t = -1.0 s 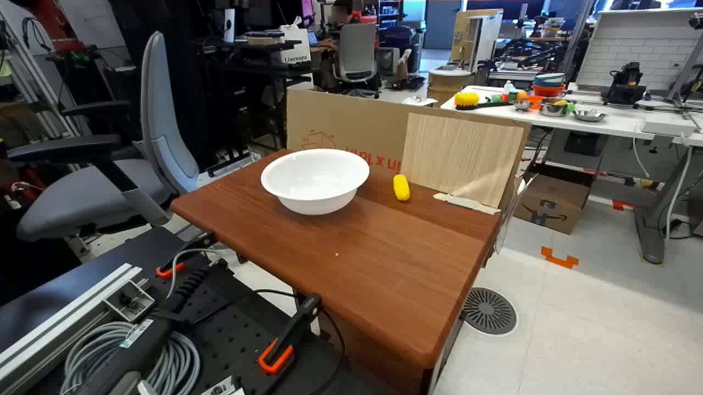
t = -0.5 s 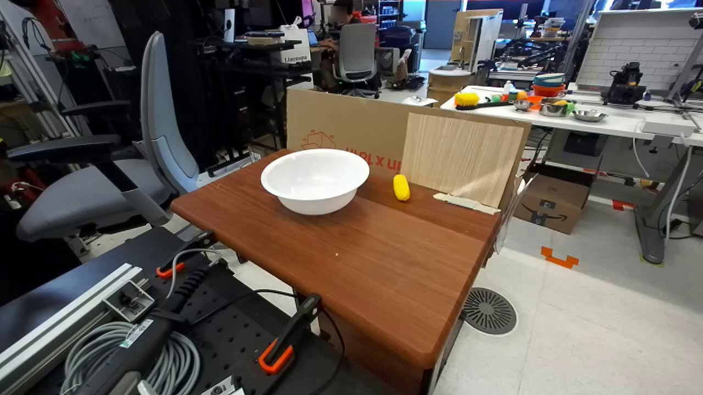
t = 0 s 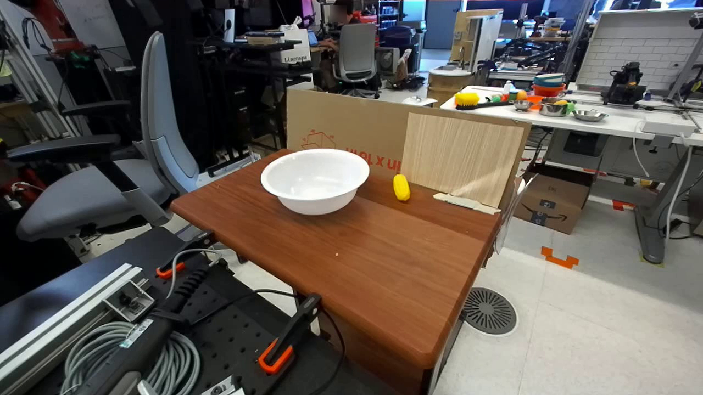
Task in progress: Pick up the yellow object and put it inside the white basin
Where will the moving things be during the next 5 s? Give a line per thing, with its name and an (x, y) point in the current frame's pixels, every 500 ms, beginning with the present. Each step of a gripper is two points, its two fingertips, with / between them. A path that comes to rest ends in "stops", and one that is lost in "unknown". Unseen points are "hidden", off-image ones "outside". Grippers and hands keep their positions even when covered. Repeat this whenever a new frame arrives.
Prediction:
gripper: (197, 8)/(159, 24) (311, 35)/(259, 37) (360, 85)/(309, 80) (372, 89)/(323, 85) (396, 110)/(346, 102) (430, 144)/(380, 130) (441, 170)/(397, 154) (434, 184)/(395, 168) (423, 179)/(386, 166) (419, 184)/(382, 170) (418, 200)/(389, 187)

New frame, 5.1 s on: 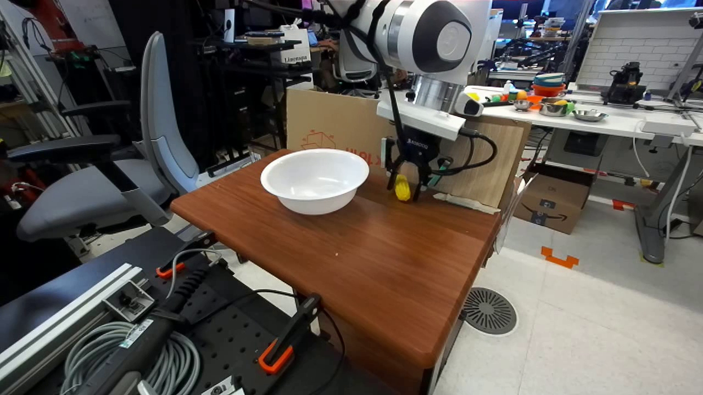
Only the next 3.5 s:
yellow toy corn: (402, 188) (404, 182) (367, 131) (308, 114) (283, 137) (294, 162) (318, 180) (333, 189)
gripper: (416, 200)/(390, 189) (410, 195)/(397, 190) (382, 133)/(368, 131) (315, 118)/(301, 116) (291, 146)/(276, 142) (300, 172)/(286, 167) (326, 180)/(312, 175) (337, 167)/(302, 156)

